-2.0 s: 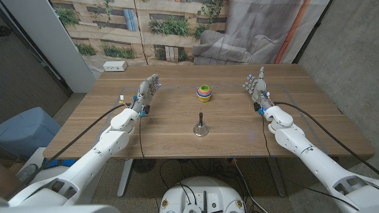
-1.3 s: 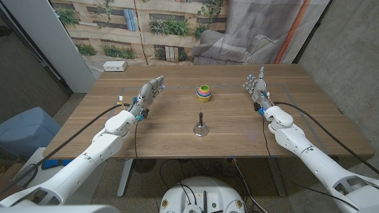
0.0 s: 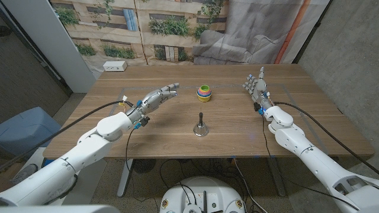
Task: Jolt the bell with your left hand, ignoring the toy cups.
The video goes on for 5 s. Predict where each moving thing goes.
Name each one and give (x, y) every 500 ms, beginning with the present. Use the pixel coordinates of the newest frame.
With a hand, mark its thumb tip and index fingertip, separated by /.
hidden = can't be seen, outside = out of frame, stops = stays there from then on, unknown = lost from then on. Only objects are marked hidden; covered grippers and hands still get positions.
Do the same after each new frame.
left robot hand: (178, 85)/(176, 93) (181, 98)/(184, 88) (187, 110)/(192, 95) (192, 118)/(197, 99) (197, 120)/(200, 102) (201, 123)/(204, 106) (203, 125)/(206, 109) (203, 125)/(206, 112) (202, 125)/(205, 113) stops

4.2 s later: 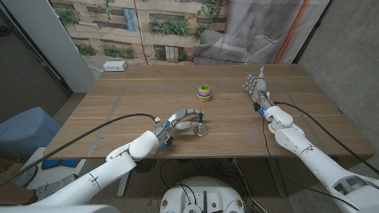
silver handbell with black handle: (201, 127) (201, 127) (201, 127) (199, 126) (199, 125) (199, 125) (196, 122) (192, 117) (188, 111) (184, 106) (181, 101)
left robot hand: (202, 124)/(205, 114) (203, 123)/(205, 114) (203, 122)/(204, 114) (200, 120)/(201, 114) (200, 119)/(200, 114) (200, 118)/(199, 113) (197, 114)/(197, 110) (193, 109)/(193, 104) (189, 104)/(189, 99) (186, 100)/(186, 95) (184, 96)/(184, 91)

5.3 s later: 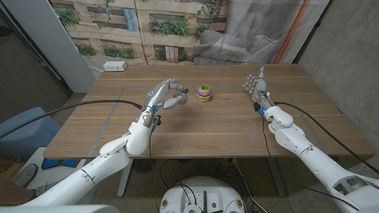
silver handbell with black handle: (182, 98) (182, 97) (179, 101) (176, 104) (179, 108) (183, 111) (185, 112) (185, 108) (184, 103) stops
left robot hand: (185, 95)/(187, 91) (186, 96)/(187, 91) (182, 96)/(182, 92) (178, 97)/(177, 93) (178, 99)/(176, 95) (181, 100)/(179, 97) (183, 101)/(181, 98) (184, 99)/(182, 95) (185, 95)/(184, 91) (188, 94)/(187, 89) (187, 95)/(187, 90)

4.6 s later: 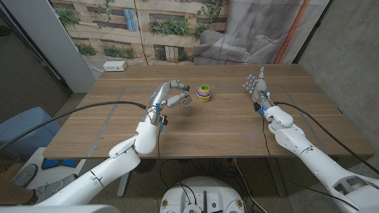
silver handbell with black handle: (185, 98) (185, 101) (185, 104) (185, 106) (186, 108) (187, 110) (188, 111) (185, 105) (183, 102) (181, 100) (181, 104)
left robot hand: (188, 94)/(188, 89) (187, 95)/(186, 91) (186, 96)/(184, 92) (184, 97)/(182, 93) (184, 98)/(182, 95) (185, 99)/(182, 96) (185, 101)/(182, 97) (184, 97)/(182, 93) (184, 95)/(183, 91) (183, 94)/(183, 90) (183, 97)/(181, 93)

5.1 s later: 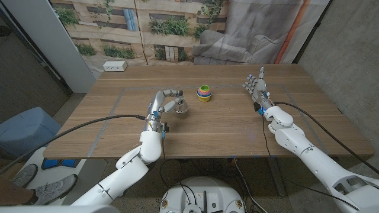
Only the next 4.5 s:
silver handbell with black handle: (181, 105) (182, 108) (183, 113) (184, 116) stops
left robot hand: (182, 98)/(181, 94) (183, 102)/(181, 98) (184, 105)/(181, 102) (184, 109)/(181, 105) (184, 109)/(181, 106) (184, 110)/(181, 105) (185, 110)/(180, 104) (187, 110)/(180, 101) (184, 108)/(177, 98) (180, 102)/(173, 93)

